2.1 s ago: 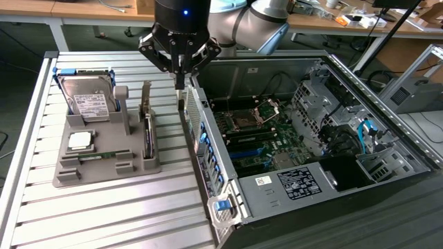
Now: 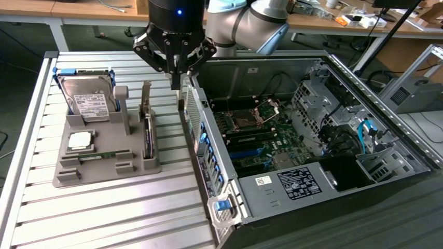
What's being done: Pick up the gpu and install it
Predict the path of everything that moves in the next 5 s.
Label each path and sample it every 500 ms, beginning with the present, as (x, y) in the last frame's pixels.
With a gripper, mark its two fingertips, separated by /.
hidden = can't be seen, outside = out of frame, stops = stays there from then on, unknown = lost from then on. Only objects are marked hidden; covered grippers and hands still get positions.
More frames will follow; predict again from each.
gripper: (176, 86)/(175, 86) (175, 86)/(174, 86) (174, 86)/(174, 86) (173, 86)/(173, 86) (172, 86)/(172, 86) (171, 86)/(170, 86) (170, 86)/(169, 86) (169, 86)/(168, 86) (167, 86)/(167, 86) (165, 86)/(165, 86) (163, 87)/(163, 87)

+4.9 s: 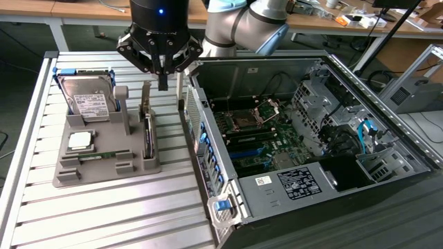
gripper: (163, 87)/(163, 87) (161, 87)/(161, 87) (158, 87)/(158, 87) (154, 87)/(154, 87) (149, 87)/(149, 87) (149, 87)/(149, 87) (149, 87)/(149, 87) (149, 87)/(149, 87) (158, 87)/(140, 87) stops

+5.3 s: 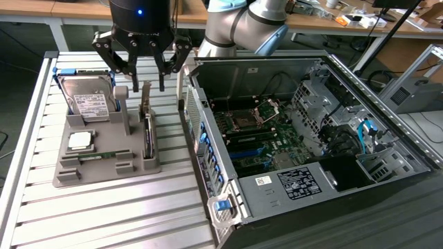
gripper: (160, 87)/(137, 88) (160, 88)/(138, 88) (160, 88)/(138, 89) (160, 89)/(138, 89) (160, 96)/(138, 97) stops

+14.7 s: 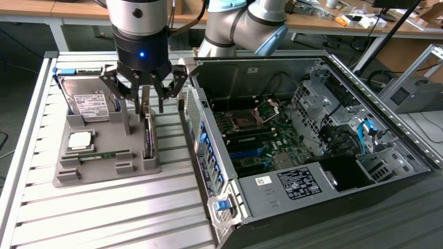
gripper: (159, 109)/(139, 110) (159, 109)/(139, 110) (159, 110)/(139, 111) (159, 110)/(139, 111) (159, 111)/(139, 112) (159, 111)/(139, 112) (157, 113)/(136, 114) (157, 116)/(137, 117) stops

